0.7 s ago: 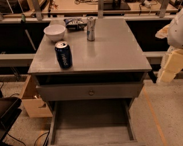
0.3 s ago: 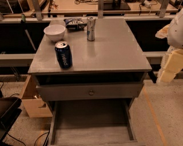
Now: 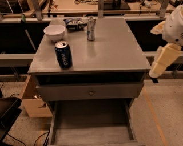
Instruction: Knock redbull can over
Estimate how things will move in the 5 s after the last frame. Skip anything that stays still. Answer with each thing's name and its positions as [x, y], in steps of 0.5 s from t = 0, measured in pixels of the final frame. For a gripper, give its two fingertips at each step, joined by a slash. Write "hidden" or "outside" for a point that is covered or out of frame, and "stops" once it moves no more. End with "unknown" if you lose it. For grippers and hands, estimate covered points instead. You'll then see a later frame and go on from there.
robot gripper: [152, 76]/[152, 31] [137, 57]/[146, 22] [127, 43]/[143, 12] [120, 35]/[140, 6] [116, 35]/[136, 9] [103, 33]/[121, 12] [94, 34]/[112, 16] [89, 35]/[107, 20] [85, 34]/[104, 22] [82, 32]/[101, 21] [81, 30]/[98, 21]

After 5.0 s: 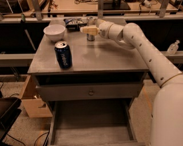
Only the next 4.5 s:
silver Red Bull can: [91, 29] [90, 29] [89, 29] [88, 29] [88, 27] [90, 24] [93, 25] [95, 30] [95, 33] [94, 35]
robot gripper: [81, 30]/[98, 21] [82, 29]/[94, 21] [83, 28]/[91, 22] [83, 27]/[88, 23] [82, 25]/[88, 22] [83, 23]/[88, 20] [86, 26]/[90, 22] [88, 32]/[92, 27] [88, 37]/[92, 31] [86, 39]/[91, 34]

